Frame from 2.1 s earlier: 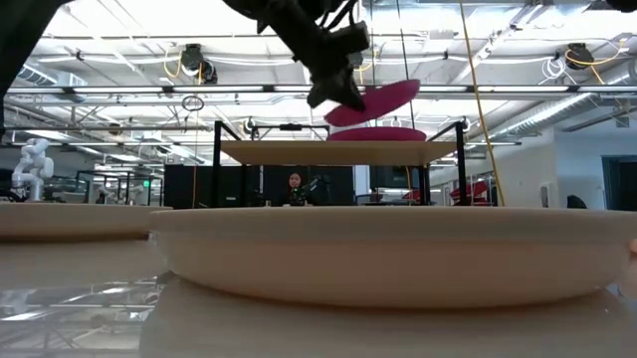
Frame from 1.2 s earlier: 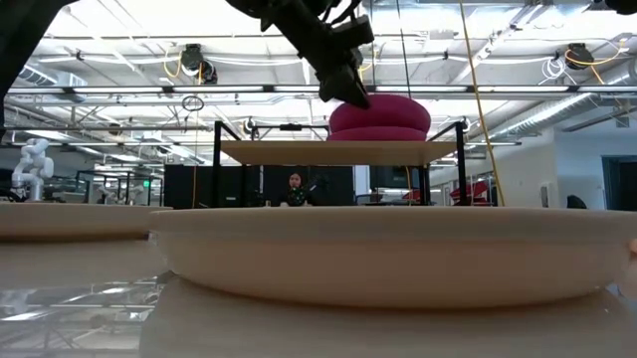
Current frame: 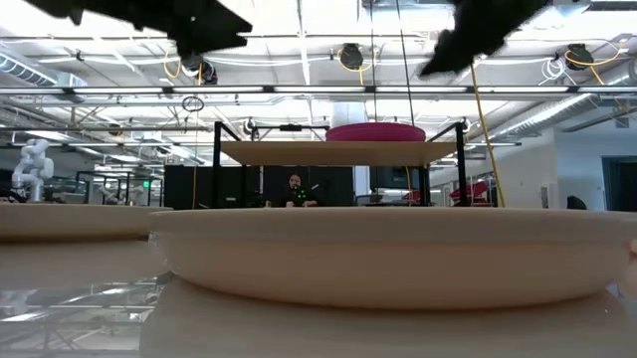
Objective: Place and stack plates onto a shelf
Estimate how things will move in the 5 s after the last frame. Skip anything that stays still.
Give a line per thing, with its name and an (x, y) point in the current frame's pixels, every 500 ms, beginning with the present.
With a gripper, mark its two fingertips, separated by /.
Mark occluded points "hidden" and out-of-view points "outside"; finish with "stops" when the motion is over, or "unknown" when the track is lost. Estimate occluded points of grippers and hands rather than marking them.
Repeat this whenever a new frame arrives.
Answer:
salmon pink plate: hidden hidden (567, 216) (532, 207) (488, 127) (398, 24) (379, 77) (374, 119) (374, 129) stops
robot's left gripper: (249, 42)/(253, 29) (246, 49)/(249, 35) (244, 56)/(247, 41) (244, 51)/(245, 35) (244, 50)/(245, 33) (246, 42)/(247, 28) (245, 46)/(248, 34) (244, 48)/(248, 33) (243, 50)/(247, 36) (166, 131)/(167, 123) (106, 178)/(107, 176)
robot's right gripper: (422, 65)/(419, 70) (490, 152)/(488, 158) (516, 207)/(517, 208) (529, 212)/(529, 213) (485, 53)/(485, 53) outside (369, 68)/(369, 68) (370, 93)/(370, 93) (371, 83)/(373, 82) outside/(372, 2) outside

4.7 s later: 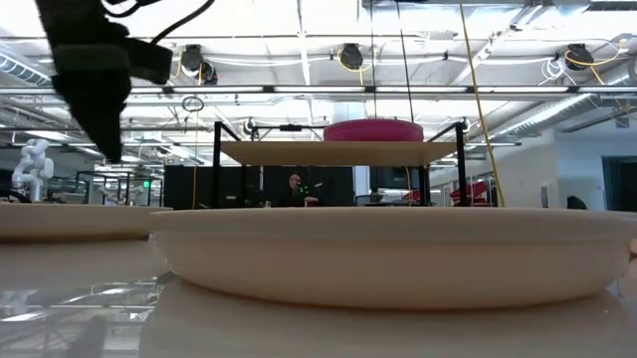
beige plate: (70, 222) (70, 222) (68, 222) (71, 218) (148, 119) (281, 46) (349, 81) (362, 110) (370, 115) (374, 124) (374, 124)
robot's left gripper: (120, 162)/(122, 161) (99, 185)/(102, 181) (91, 209)/(96, 211) (82, 232)/(82, 236) (145, 113)/(145, 113) (288, 18)/(288, 18) (338, 83)/(337, 84) (345, 107)/(343, 110) (352, 85)/(349, 97) outside outside

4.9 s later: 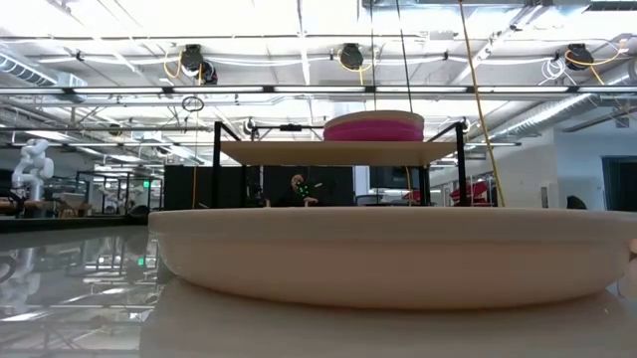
coral orange plate: hidden hidden hidden hidden hidden hidden hidden hidden (298, 91) (273, 82) (280, 127)
robot's left gripper: outside (232, 28)/(232, 21) (232, 32)/(233, 24) (232, 33)/(233, 24) (232, 38)/(232, 30) (231, 39)/(232, 30) (232, 29)/(232, 21) (232, 31)/(232, 23) (224, 4)/outside outside outside
robot's right gripper: outside (356, 26)/(356, 30) (351, 114)/(352, 115) (357, 128)/(359, 129) (379, 97)/(371, 100) (407, 154)/(397, 151) (407, 206)/(395, 201) (395, 231)/(392, 229) (332, 101)/(332, 101) (286, 86)/(286, 86) (291, 131)/(291, 131)

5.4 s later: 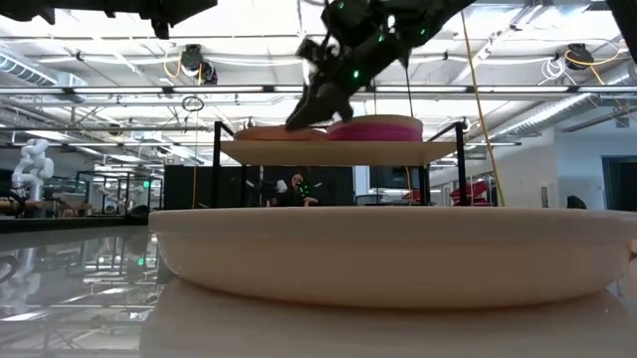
pale green plate: hidden hidden hidden hidden (47, 169) (181, 124) (287, 93) (283, 119) (283, 126) stops
robot's left gripper: (219, 1)/outside (209, 68)/(202, 62) (34, 183)/outside outside (89, 165)/(87, 165) (251, 61)/(251, 61) (270, 98)/(271, 98) (265, 112)/(266, 111) (260, 96)/(265, 92) (259, 1)/outside (252, 8)/outside
robot's right gripper: (291, 124)/(290, 121) (318, 7)/(315, 11) outside outside outside/(333, 1) outside outside outside outside (406, 76)/(394, 80) (628, 169)/(588, 185)

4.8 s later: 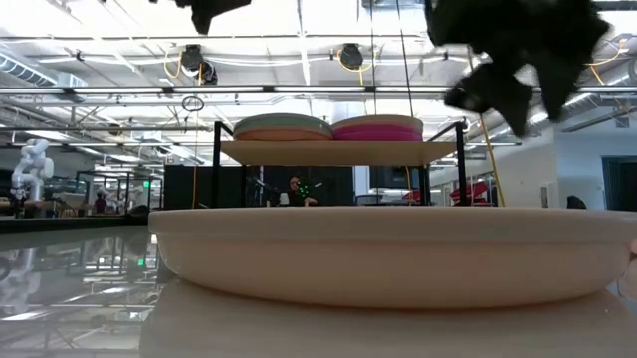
peach plate: (629, 242) (629, 242) (572, 183) (451, 98) (304, 38) (277, 71) (279, 91) (280, 111) (281, 123) stops
pale pink plate: (397, 256) (397, 256) (397, 256) (397, 256) (397, 256) (397, 256) (397, 256) (397, 256) (397, 256) (397, 256) (386, 241)
robot's left gripper: (251, 1)/outside (253, 3)/outside (253, 3)/outside outside outside (177, 3)/outside (177, 3)/outside (190, 21)/(186, 6) (232, 95)/(218, 85) (268, 138)/(258, 122) (267, 220)/(263, 214)
robot's right gripper: (543, 105)/(517, 124) outside/(623, 236) (620, 216)/(619, 216) (391, 64)/(391, 64) (328, 42)/(328, 42) (316, 92)/(316, 92) (322, 104)/(324, 106) (316, 71)/(322, 78) outside outside outside

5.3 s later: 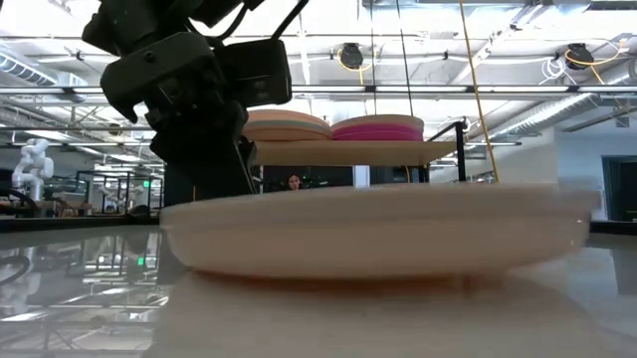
pale pink plate: (379, 232) (179, 262) (231, 94) (276, 71) (278, 107) (280, 118) (283, 120) stops
robot's left gripper: (262, 228)/(256, 224) (258, 227)/(257, 226) (270, 76)/(270, 75) (252, 81)/(252, 80) (261, 117)/(261, 117) (252, 121)/(255, 119) (251, 79)/(256, 74) (269, 87)/(272, 81) (274, 135)/(278, 132) (266, 67)/(270, 61) outside

